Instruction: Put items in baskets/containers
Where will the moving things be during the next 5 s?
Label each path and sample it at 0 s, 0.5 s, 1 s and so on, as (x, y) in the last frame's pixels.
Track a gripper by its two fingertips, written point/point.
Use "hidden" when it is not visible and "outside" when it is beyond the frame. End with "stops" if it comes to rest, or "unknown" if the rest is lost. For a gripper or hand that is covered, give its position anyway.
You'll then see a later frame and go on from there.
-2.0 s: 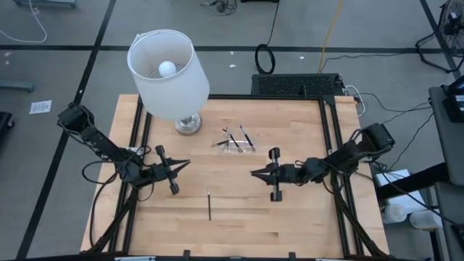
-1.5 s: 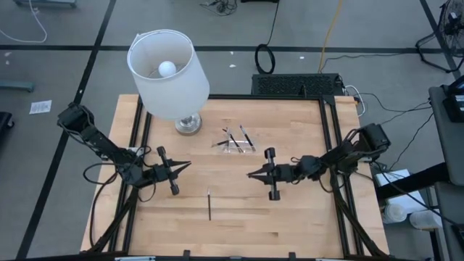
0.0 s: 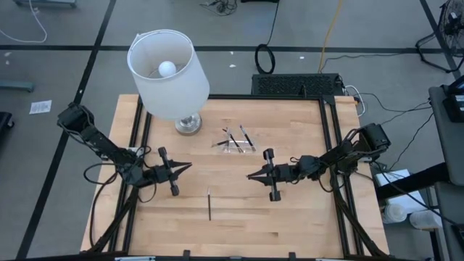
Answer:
robot's left gripper: (192, 164)/(192, 165) (192, 164)/(192, 165) (192, 163)/(192, 164) (192, 163)/(192, 164) (192, 162)/(192, 164) (192, 161)/(193, 163) (192, 161)/(193, 163) (192, 161)/(193, 163) (192, 161)/(193, 163) (195, 172)/(195, 174) (202, 199)/(202, 201)
robot's right gripper: (248, 176)/(248, 176) (248, 178)/(248, 178) (241, 142)/(241, 142) (237, 130)/(237, 130) (241, 127)/(241, 127) (242, 129)/(242, 129) (242, 131)/(242, 131) (242, 133)/(242, 132) (241, 132)/(243, 129) (232, 175)/(232, 175) (225, 197)/(225, 197)

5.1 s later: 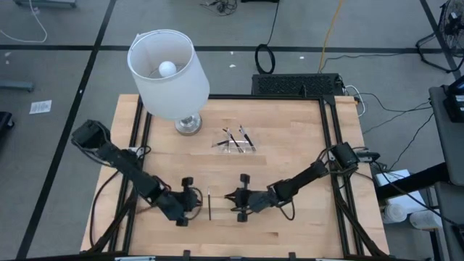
thin black makeup brush: (210, 204) (212, 203) (221, 200) (235, 197) (246, 196) (258, 194) (265, 193) (262, 188) (243, 182) (243, 189) (243, 196)
robot's left gripper: (202, 203)/(202, 204) (206, 206)/(206, 207) (215, 198)/(215, 200) (216, 198)/(216, 199) (215, 199)/(215, 201) (216, 198)/(215, 200) (215, 198)/(215, 200) (216, 197)/(215, 198) (216, 194)/(216, 195) (216, 192)/(216, 194) (223, 187)/(223, 189)
robot's right gripper: (224, 197)/(224, 197) (225, 197)/(225, 197) (226, 197)/(226, 197) (238, 189)/(238, 188) (251, 196)/(255, 190) (253, 188)/(259, 181) (266, 190)/(270, 184) (265, 186)/(266, 185) (243, 178)/(243, 178) (244, 187)/(244, 187) (243, 194)/(243, 194)

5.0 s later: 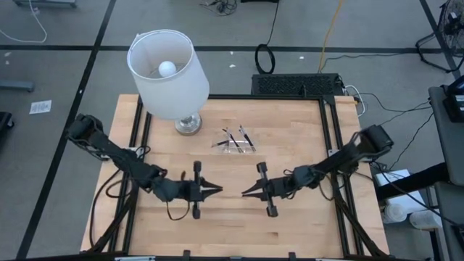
thin black makeup brush: (244, 196) (231, 198) (227, 199) (227, 199) (227, 198) (227, 197) (201, 177) (192, 153) (198, 138) (210, 131) (221, 133)
robot's left gripper: (223, 187)/(222, 189) (223, 199)/(222, 204) (228, 188)/(224, 204) (229, 192)/(226, 202) (230, 194)/(228, 202) (228, 199)/(228, 200) (209, 181)/(209, 182) (188, 150)/(188, 150) (194, 134)/(194, 134) (207, 129)/(207, 130) (220, 130)/(220, 130)
robot's right gripper: (244, 193)/(244, 193) (229, 197)/(229, 197) (227, 198)/(227, 198) (227, 198)/(227, 198) (227, 198)/(227, 198) (227, 198)/(227, 198) (227, 202)/(226, 198) (228, 204)/(227, 200) (228, 200)/(228, 198) stops

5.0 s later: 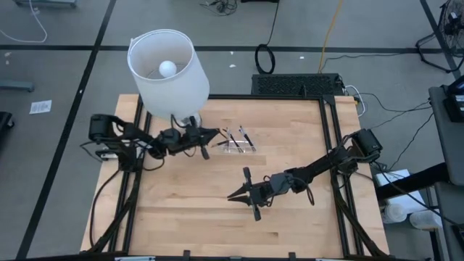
thin black makeup brush: (221, 133) (223, 137) (223, 143) stops
robot's left gripper: (220, 130)/(220, 130) (223, 133)/(223, 133) (223, 132)/(224, 135) (212, 129)/(214, 137) (198, 155)/(198, 155) (178, 155)/(178, 155) (155, 125)/(155, 125) (164, 139)/(164, 139) (175, 147)/(175, 147) (183, 149)/(183, 149) (183, 147)/(183, 147)
robot's right gripper: (228, 199)/(228, 198) (228, 199)/(228, 198) (228, 199)/(228, 198) (228, 199)/(228, 198) (246, 172)/(246, 171) (281, 149)/(281, 149) (297, 149)/(297, 149) (304, 144)/(304, 144) (298, 150)/(298, 150) (294, 149)/(294, 149) (292, 152)/(292, 152)

